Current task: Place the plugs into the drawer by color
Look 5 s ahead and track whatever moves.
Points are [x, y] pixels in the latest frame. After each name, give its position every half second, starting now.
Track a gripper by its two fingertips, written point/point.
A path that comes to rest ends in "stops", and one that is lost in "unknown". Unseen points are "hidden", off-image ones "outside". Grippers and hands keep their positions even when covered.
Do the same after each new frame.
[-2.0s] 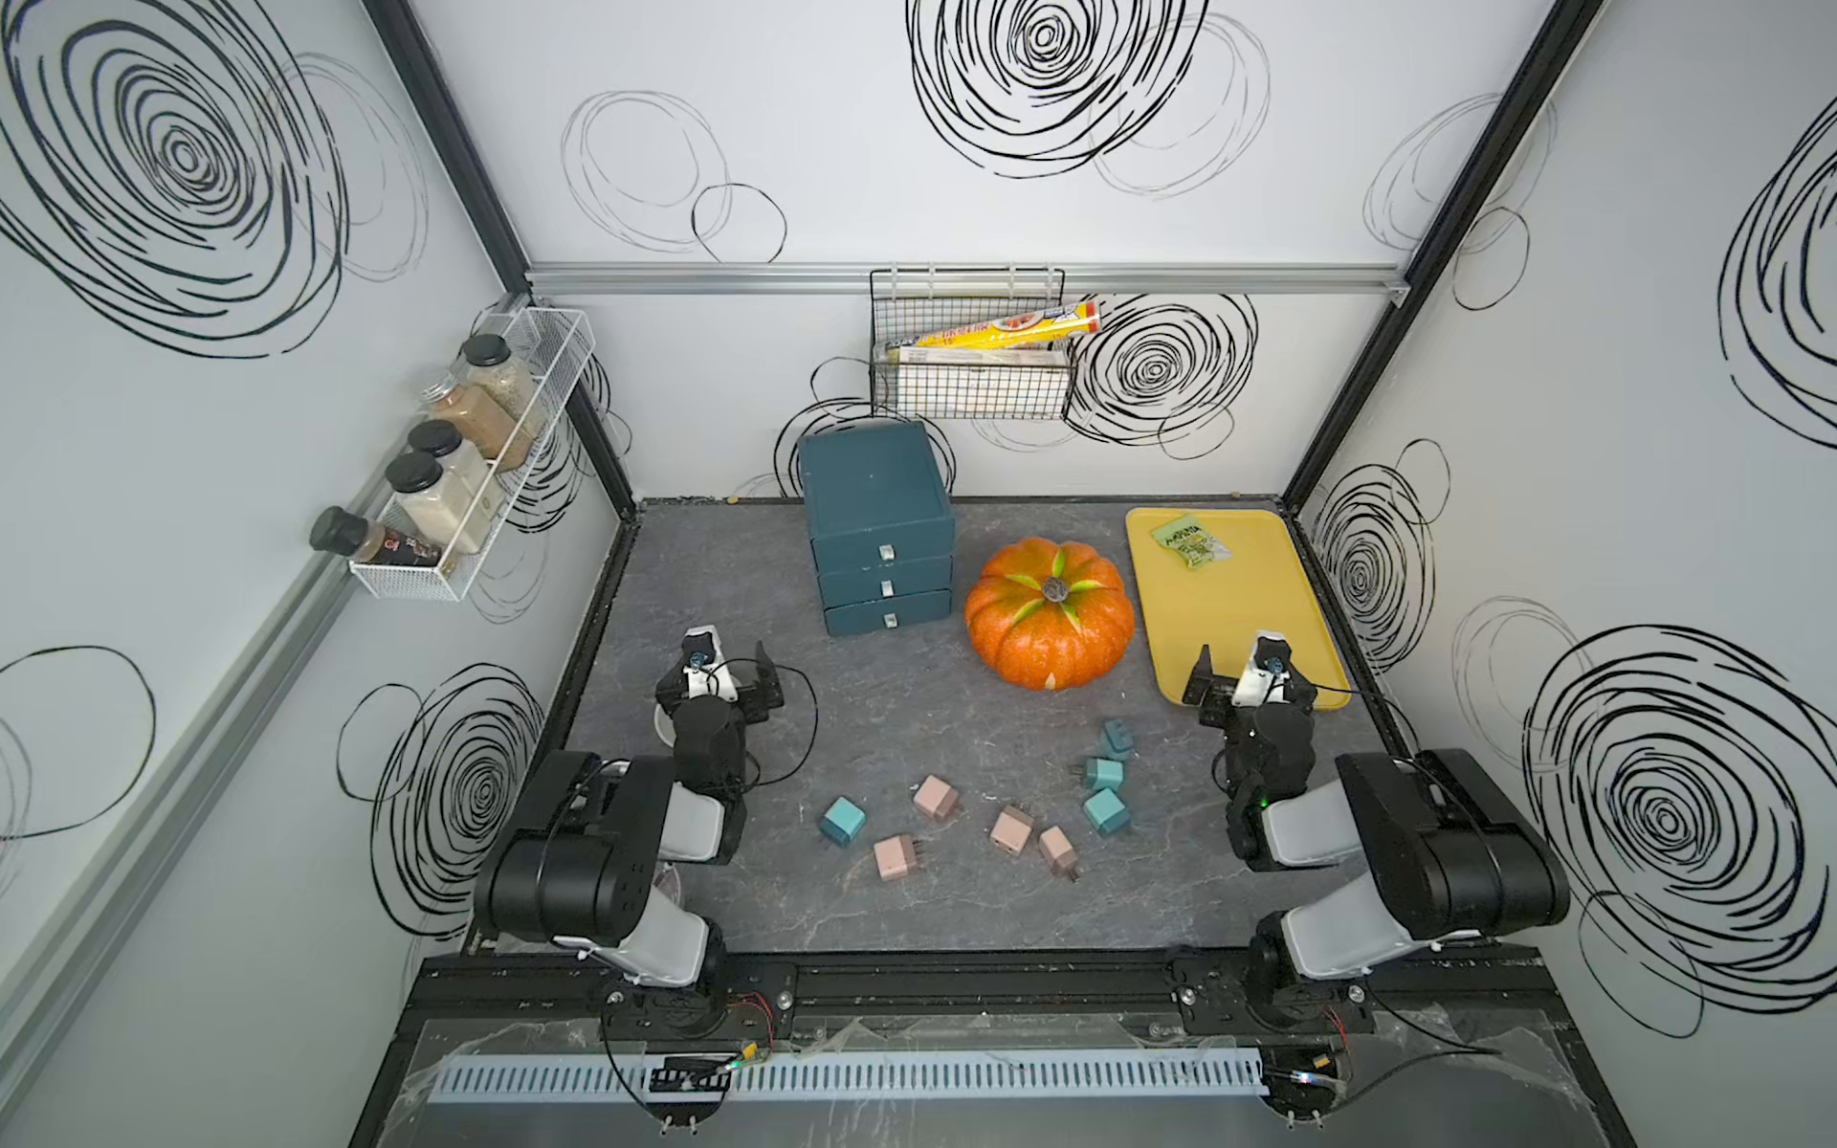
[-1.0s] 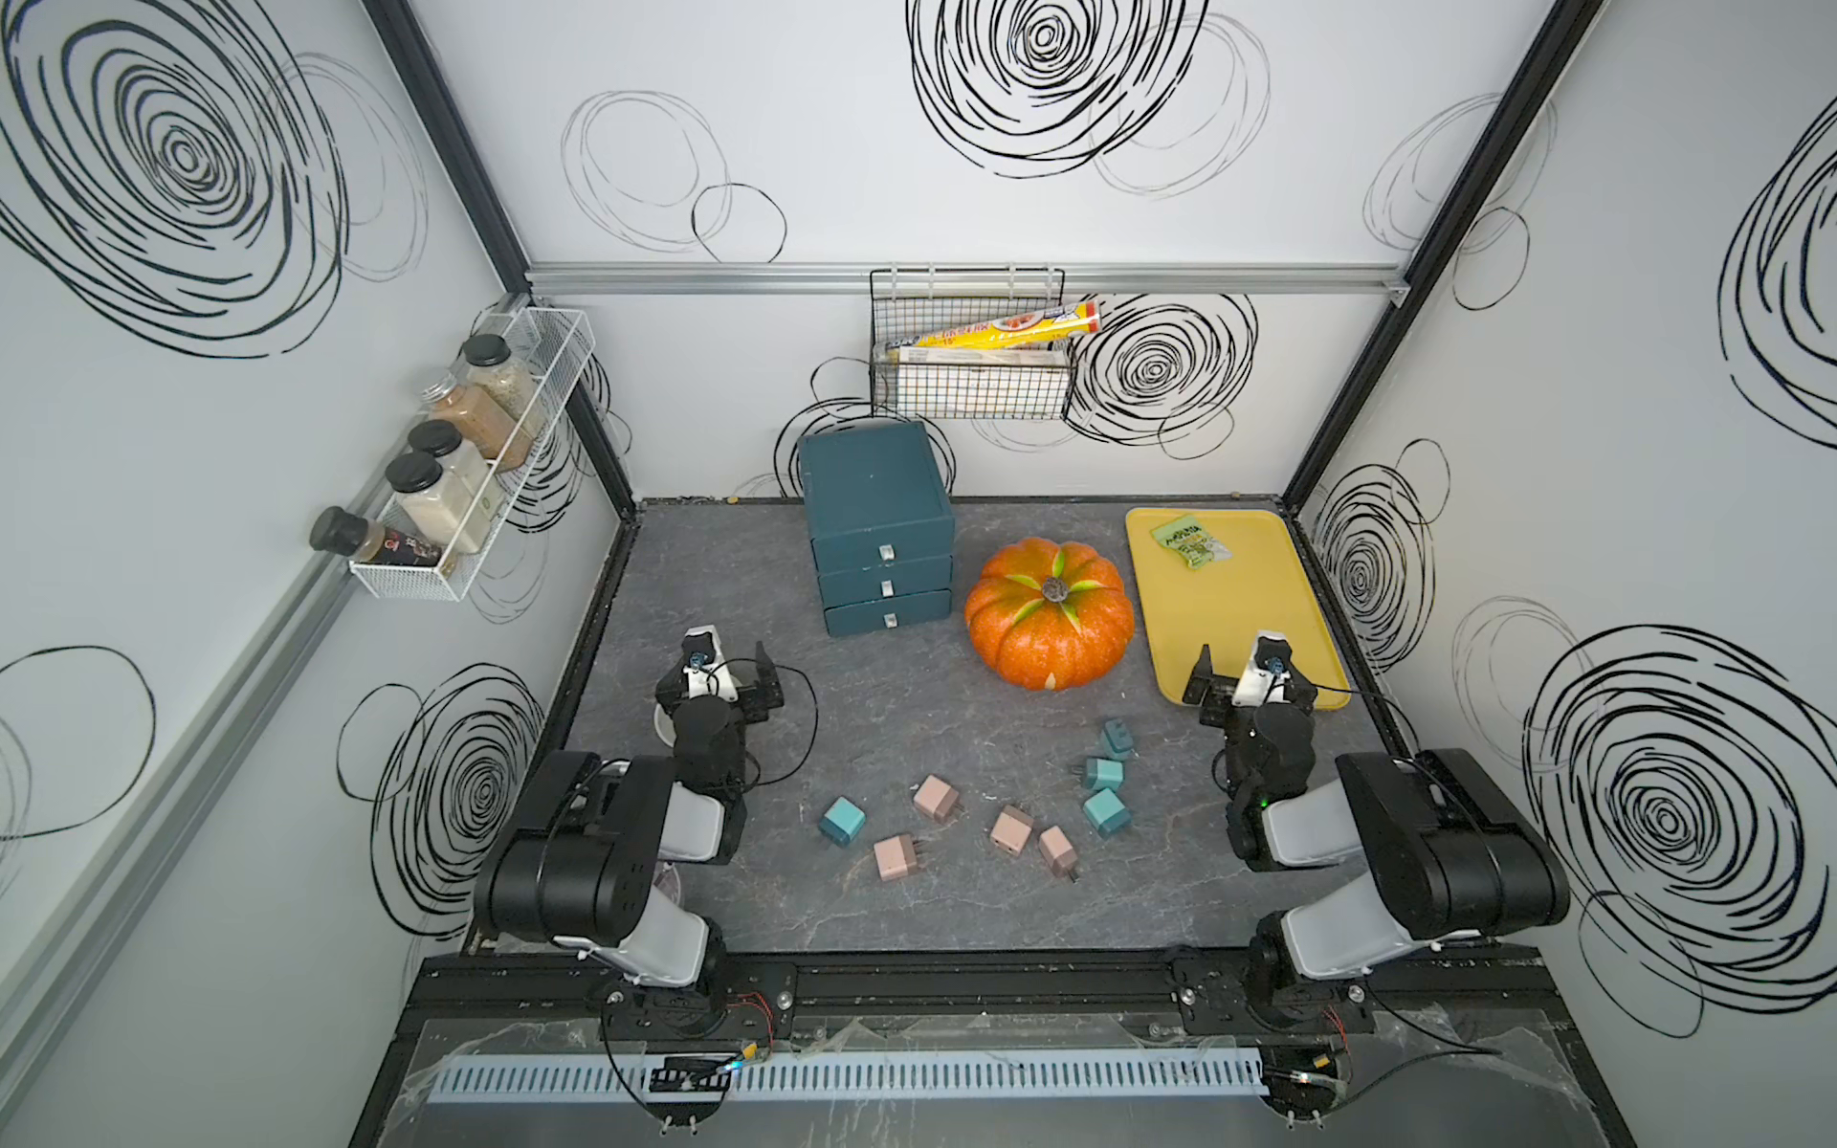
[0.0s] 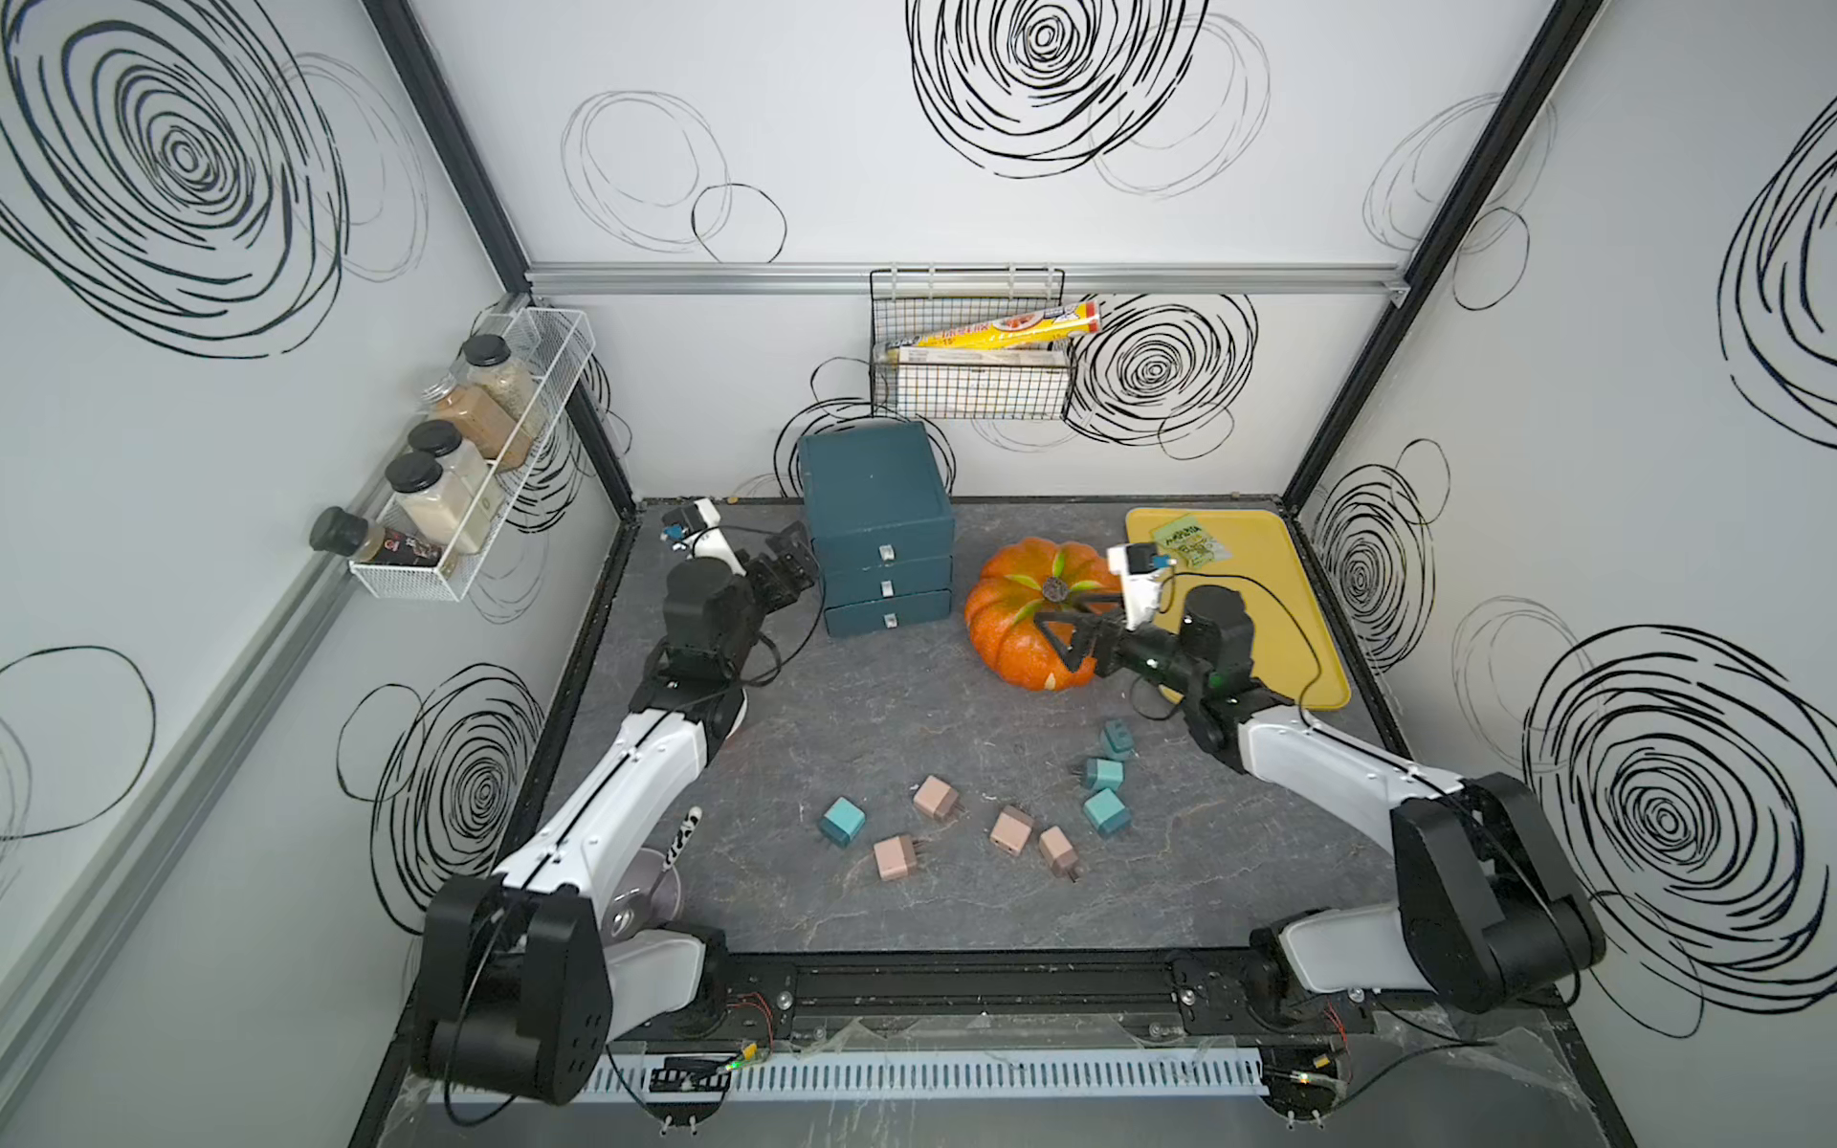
teal drawer cabinet: [878, 528] [878, 528] [878, 528] [877, 531] [873, 542] [881, 580] [904, 603] stops
robot's left gripper: [744, 554]/[800, 527] [776, 517]/[830, 486] [778, 530]/[823, 502] [802, 524]/[831, 503] [800, 525]/[817, 513] [807, 560]/[825, 548] [829, 592]/[852, 579] [783, 623]/[824, 594] [855, 716]/[866, 694] [885, 698]/[894, 676] [902, 673]/[911, 655]
robot's right gripper: [1037, 616]/[1075, 599] [932, 596]/[979, 576] [935, 488]/[979, 482] [913, 510]/[946, 506] [904, 537]/[936, 533] [917, 580]/[948, 576] [941, 604]/[976, 596] [939, 574]/[983, 558] stops

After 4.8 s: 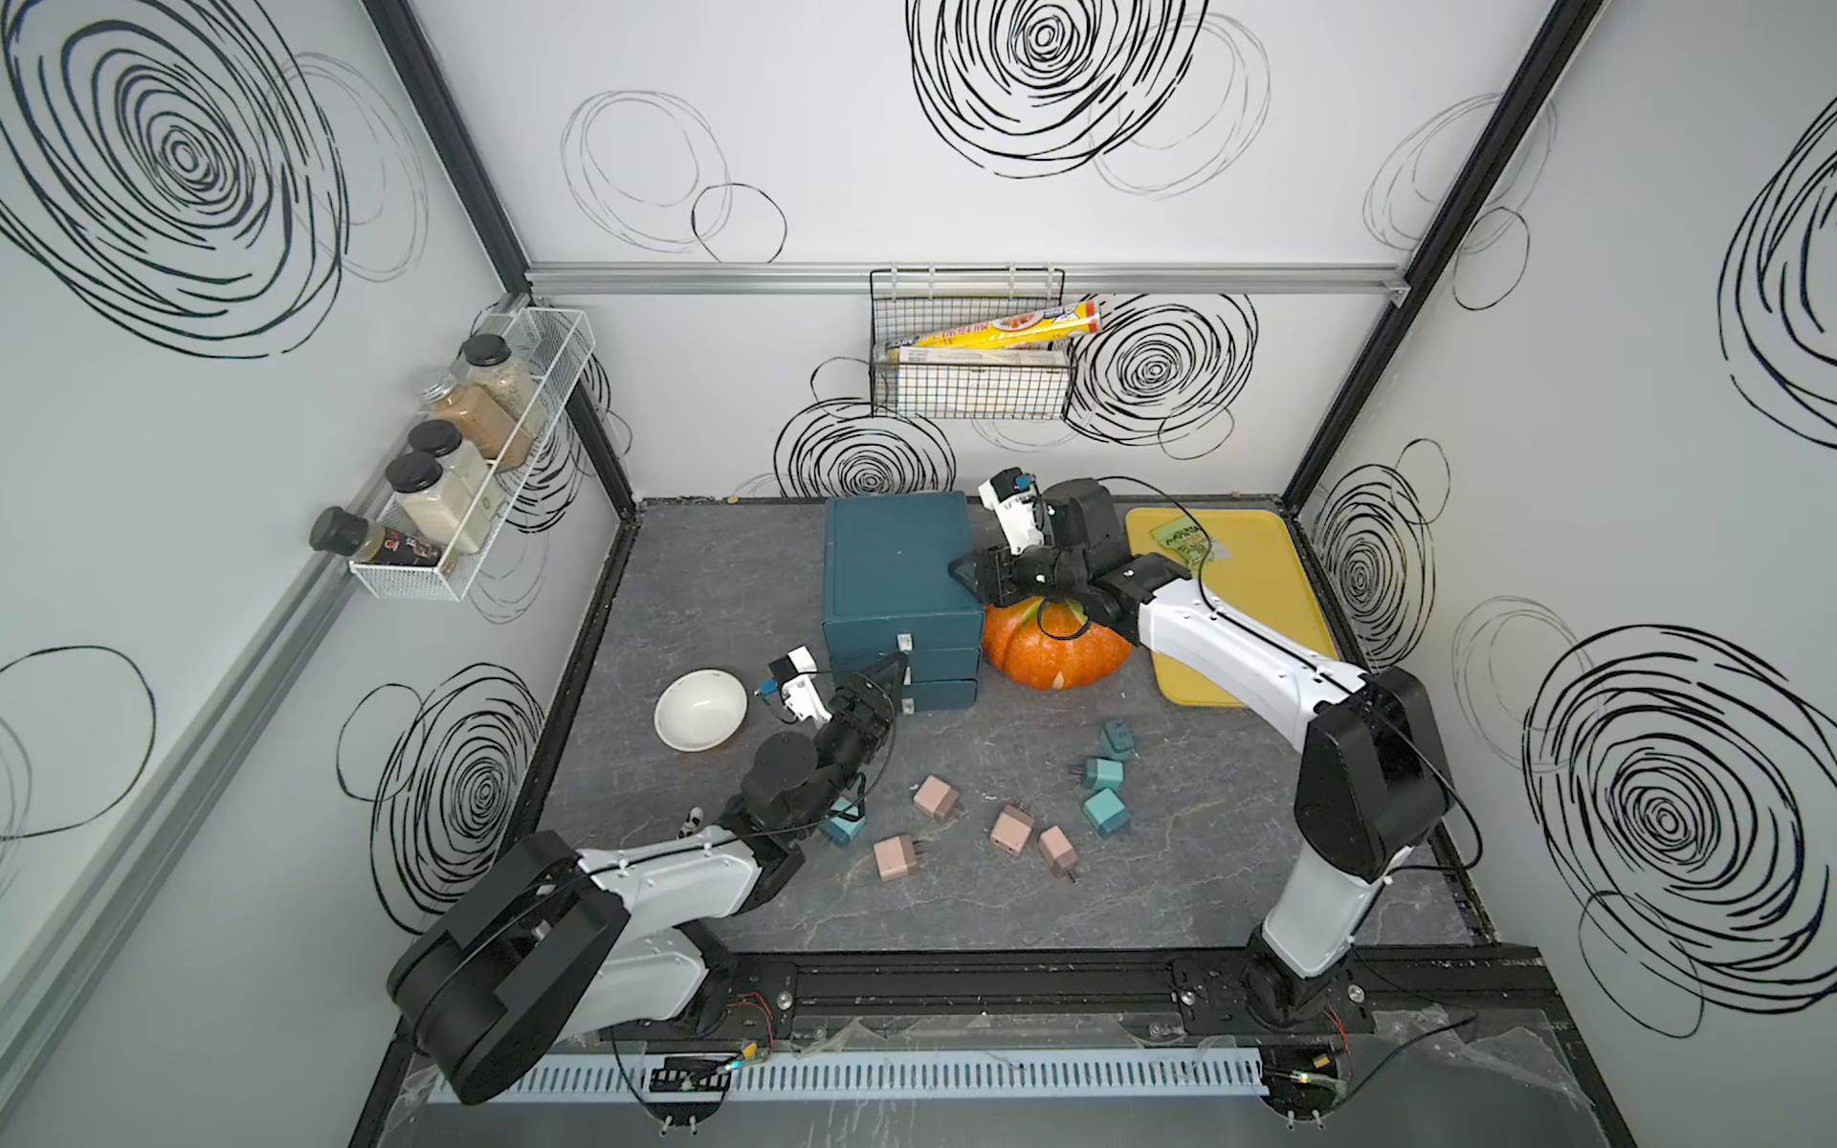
robot's left gripper: [896, 677]/[905, 657] [901, 656]/[907, 641] [913, 645]/[914, 641] [918, 671]/[919, 669] [912, 719]/[913, 718] [914, 742]/[915, 741] [890, 759]/[918, 743] [842, 759]/[885, 751] [866, 792]/[917, 814] stops
robot's right gripper: [948, 571]/[974, 562] [949, 571]/[974, 562] [950, 570]/[974, 561] [950, 569]/[974, 561] [945, 567]/[968, 559] [946, 566]/[968, 559] [938, 571]/[971, 561] [1000, 579]/[1040, 566] [1049, 787]/[1091, 773] [1039, 854]/[1077, 836] [1053, 859]/[1069, 852]

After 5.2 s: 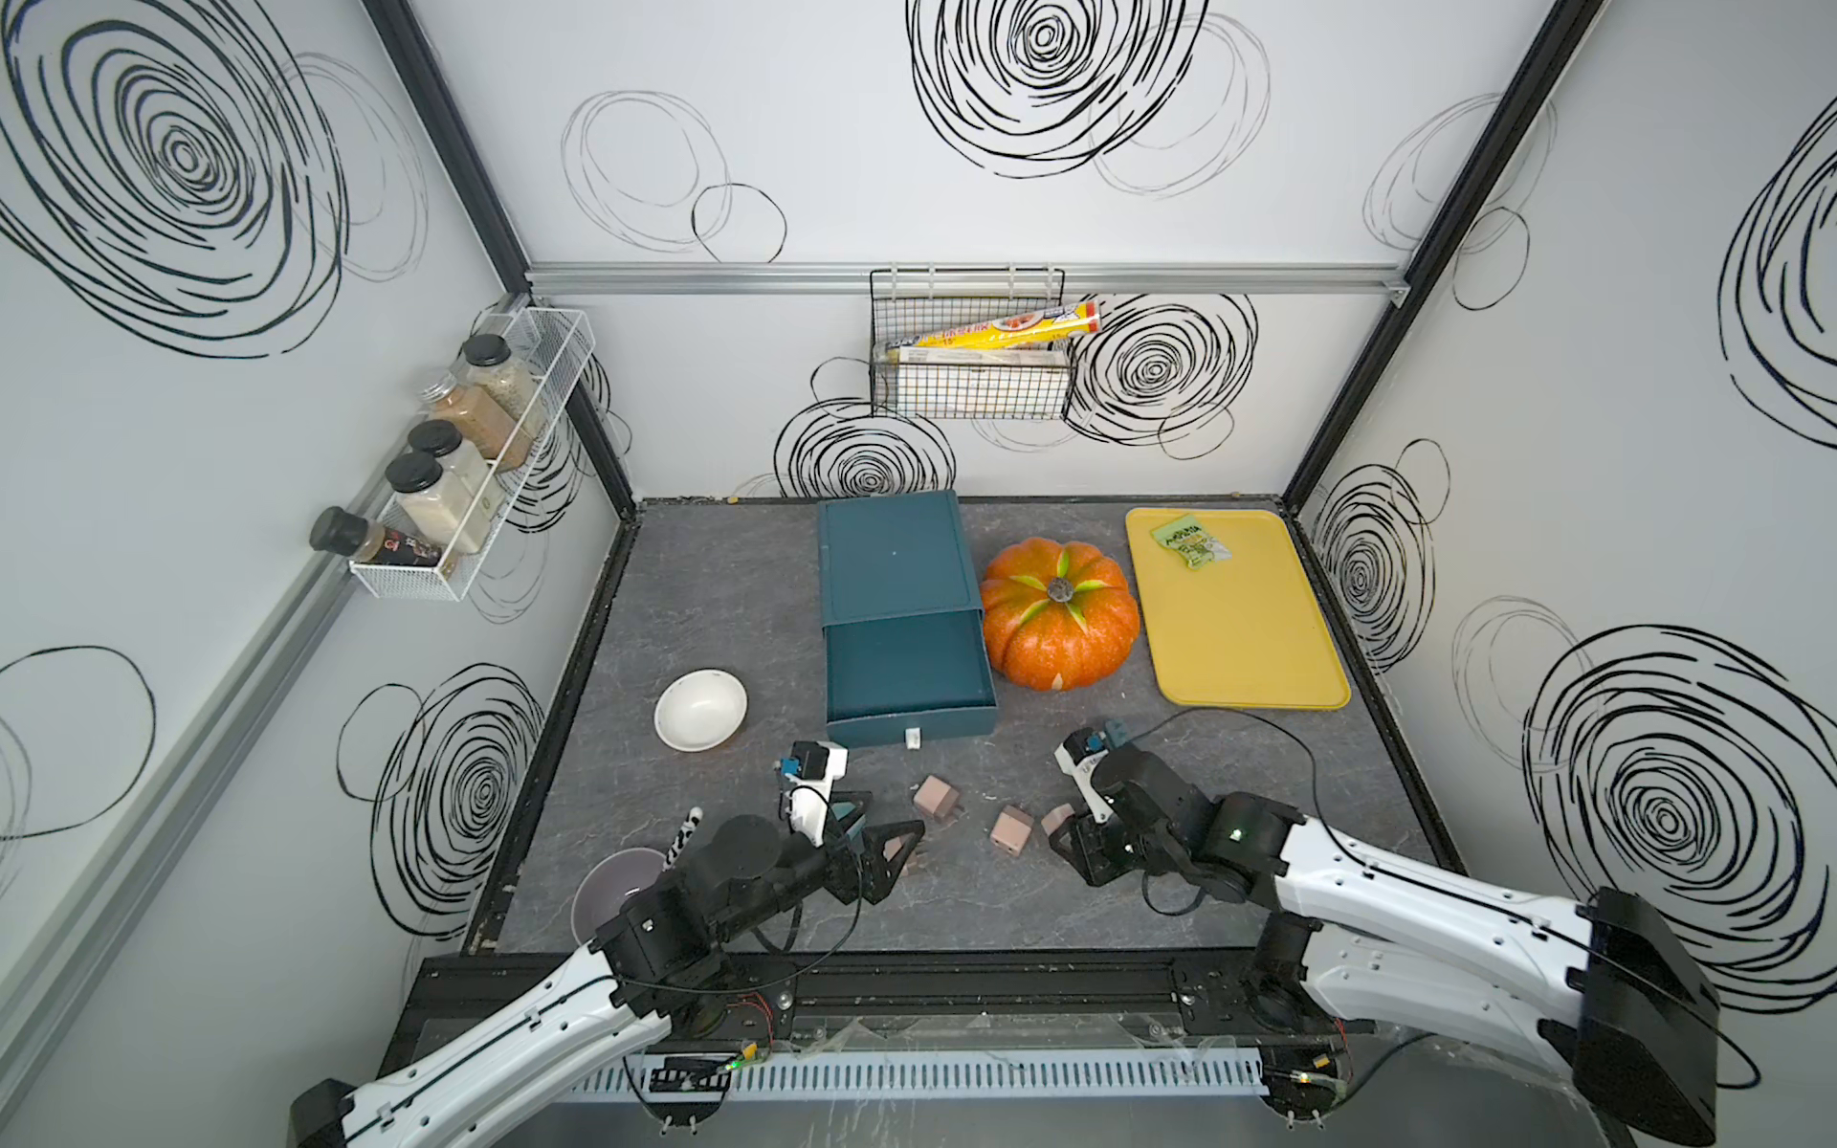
pink plug: [1059, 824] [979, 654] [936, 663] hidden hidden [944, 666] stops
robot's left gripper: [873, 799]/[923, 828] [876, 800]/[919, 823] [849, 792]/[903, 796] [836, 777]/[891, 773] [840, 770]/[893, 766] [835, 759]/[888, 751] [838, 780]/[884, 776] [858, 816]/[914, 828] [859, 840]/[912, 850] [872, 839]/[928, 854] [883, 856]/[930, 874]
robot's right gripper: [1052, 844]/[1069, 836] [970, 672]/[990, 664] [936, 676]/[957, 668] [941, 672]/[961, 665] [920, 678]/[962, 662] [958, 663]/[1003, 646] [1043, 824]/[1076, 800] stops

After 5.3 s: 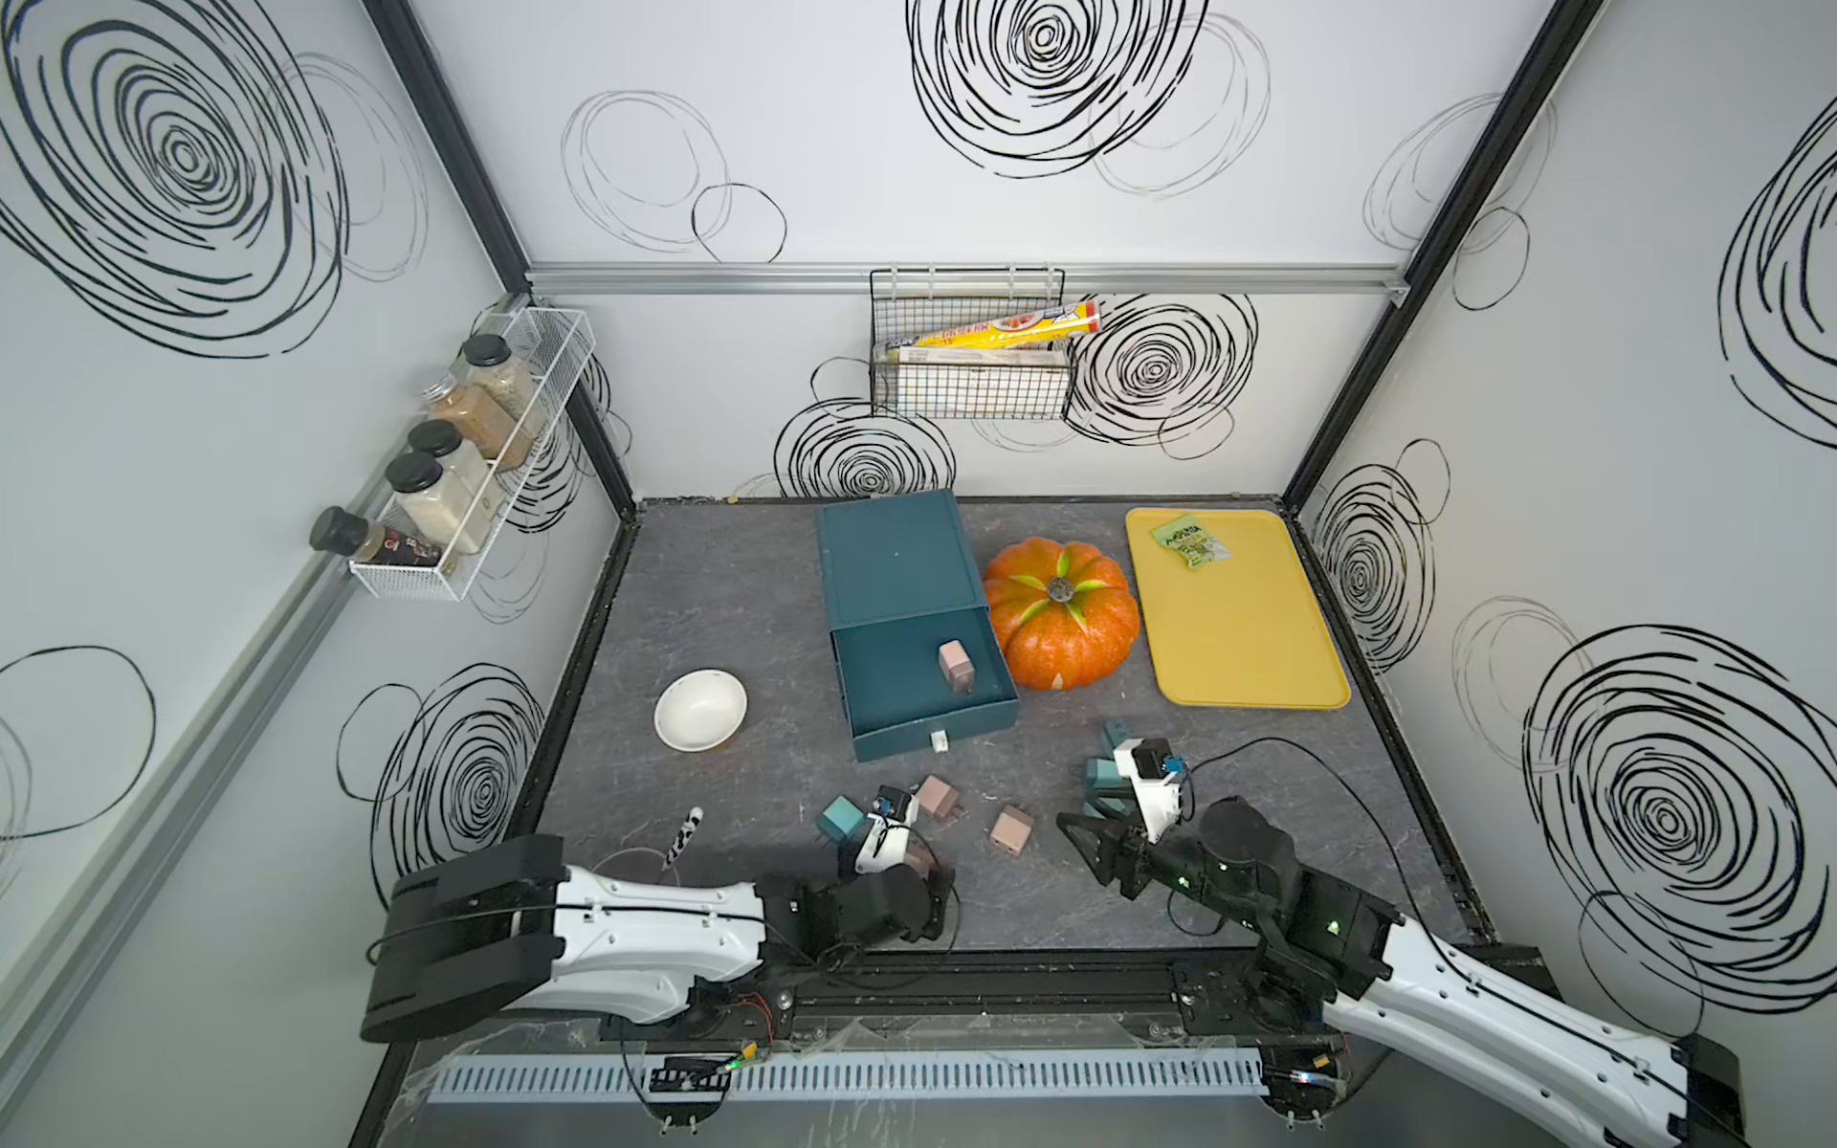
pink plug: [913, 858] hidden hidden hidden hidden hidden [890, 695] [884, 692] [867, 695] stops
robot's left gripper: [889, 856]/[951, 876] [911, 857]/[947, 866] [944, 852]/[982, 864] [950, 724]/[993, 728] [871, 679]/[912, 678] [846, 672]/[885, 672] [844, 669]/[883, 671] [842, 663]/[897, 666] [847, 628]/[902, 626] [840, 743]/[876, 751] [863, 802]/[892, 808]
robot's right gripper: [1056, 821]/[1084, 798] [1057, 822]/[1084, 798] [1057, 821]/[1085, 796] [1033, 701]/[1070, 689] [1007, 710]/[1033, 696] [998, 713]/[1023, 696] [1009, 711]/[1034, 694] [1009, 711]/[1037, 694] [1038, 729]/[1073, 710] [1021, 859]/[1063, 839] [995, 855]/[1049, 837]

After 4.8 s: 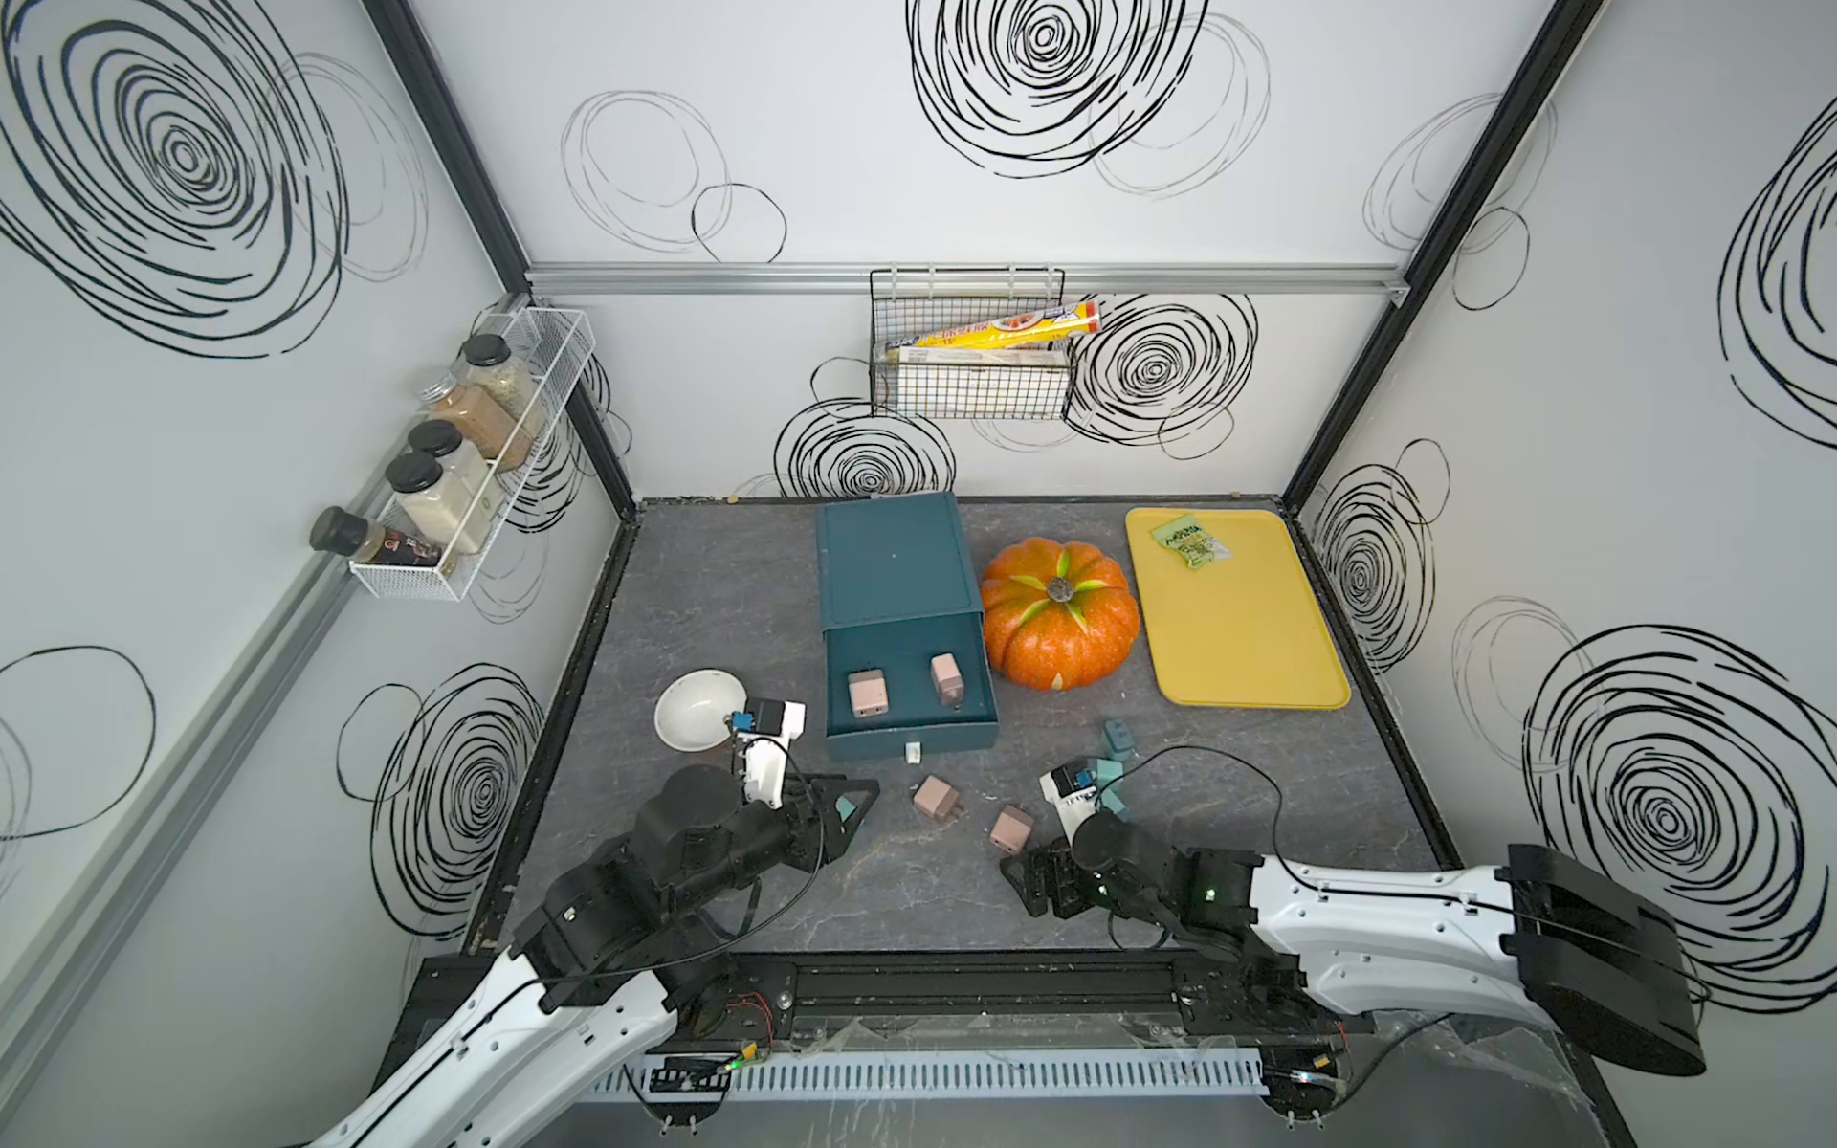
pink plug: [1010, 827] [1007, 825] [1002, 821] [1001, 821] [1000, 824] [990, 810] [934, 703] [923, 681] stops
robot's left gripper: [846, 781]/[879, 787] [879, 811]/[909, 815] [889, 812]/[918, 818] [875, 811]/[907, 815] [874, 811]/[905, 815] [872, 804]/[901, 808] [865, 783]/[898, 784] [851, 763]/[886, 763] [853, 763]/[887, 763] [853, 764]/[890, 764] [862, 788]/[899, 792]
robot's right gripper: [1002, 867]/[1053, 847] [978, 844]/[1027, 828] [977, 833]/[1021, 822] [981, 837]/[1031, 825] [986, 836]/[1015, 829] [980, 858]/[1004, 841] [911, 716]/[941, 697] [902, 672]/[931, 656] [897, 666]/[927, 652] [894, 680]/[938, 659] [925, 651]/[980, 626]

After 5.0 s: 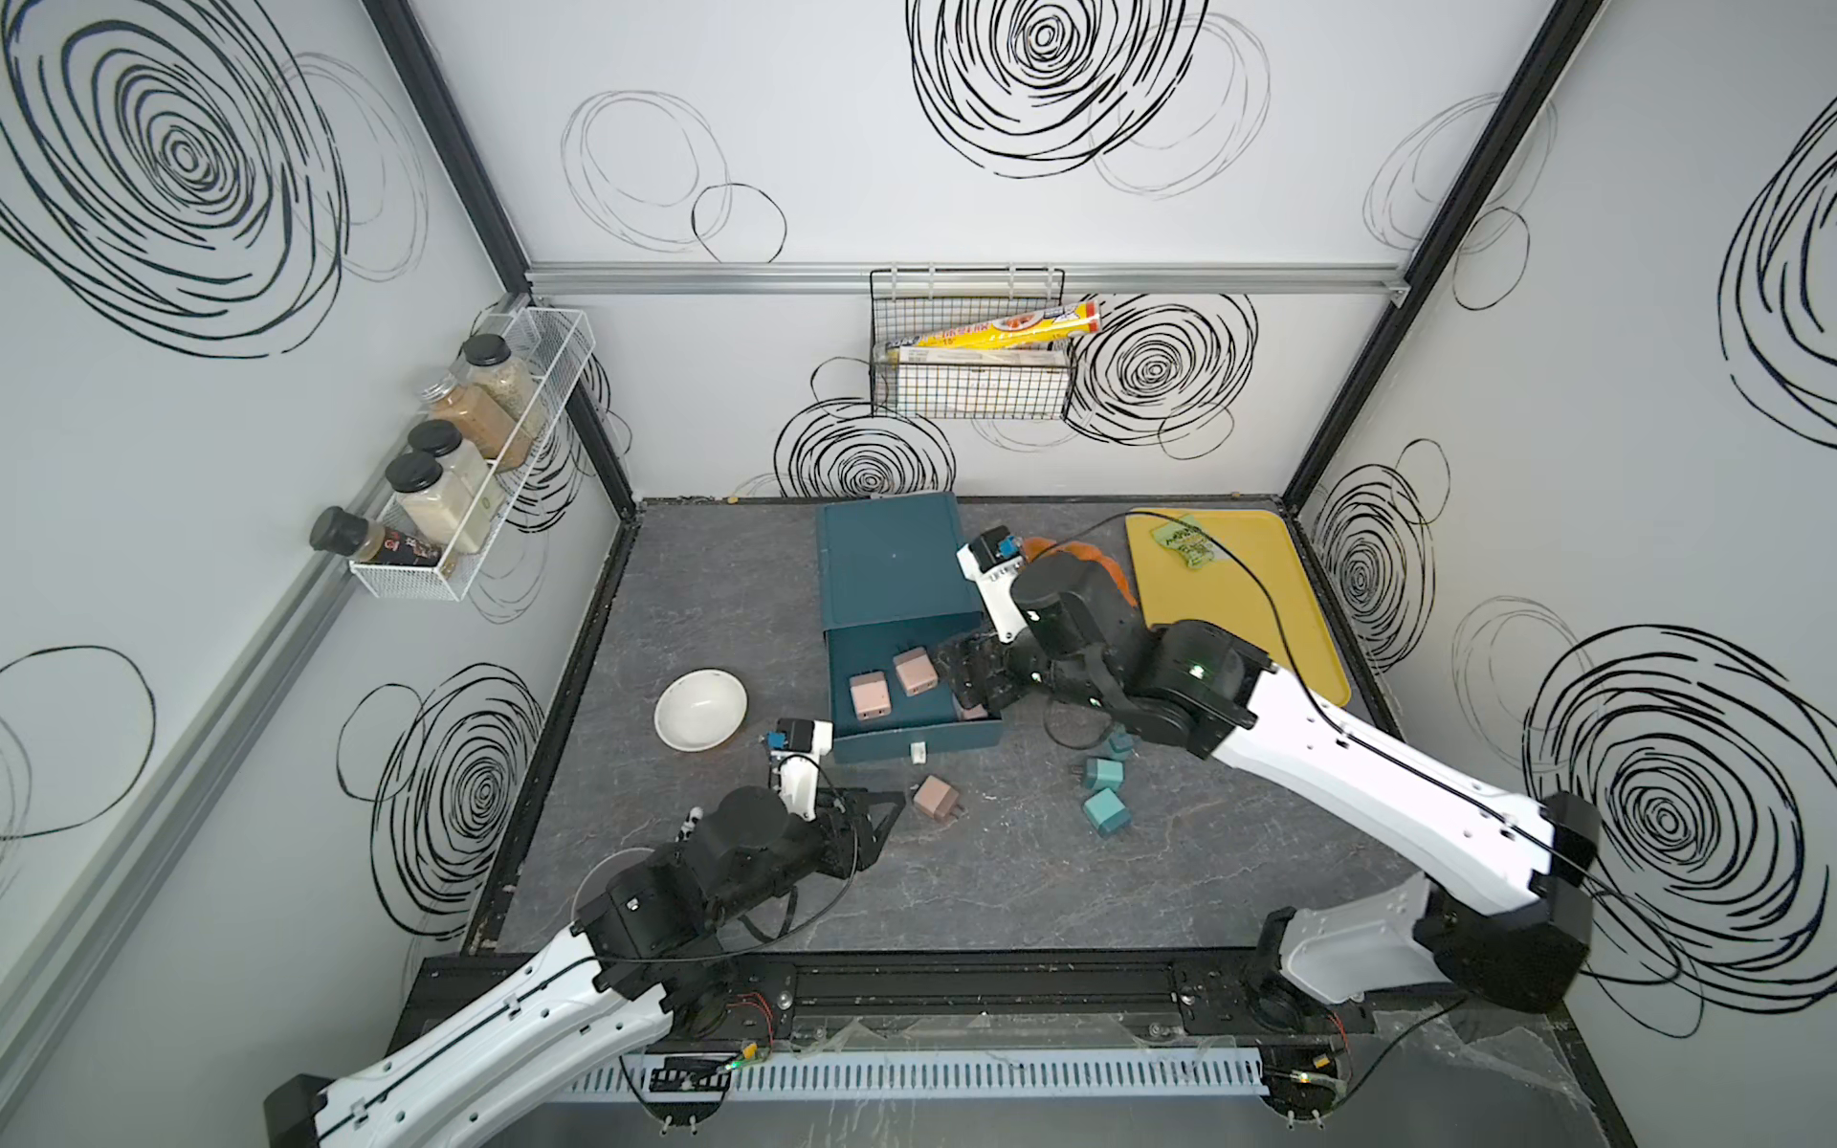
pink plug: [936, 798] [936, 798] [936, 798] [936, 798] [936, 798] [930, 798] [938, 817] [943, 819] [908, 719] [876, 680] hidden
robot's left gripper: [867, 795]/[904, 800] [875, 843]/[921, 860] [887, 832]/[928, 843] [889, 835]/[923, 848] [877, 838]/[911, 851] [869, 837]/[903, 849] stops
robot's right gripper: [931, 655]/[984, 629] [1006, 778]/[1042, 747] [1010, 854]/[1041, 823] [972, 857]/[1006, 812] [938, 851]/[971, 800] [916, 825]/[943, 786] [921, 827]/[940, 801] [941, 859]/[957, 830] [881, 716]/[908, 693] [862, 686]/[890, 670] [866, 673]/[899, 657]

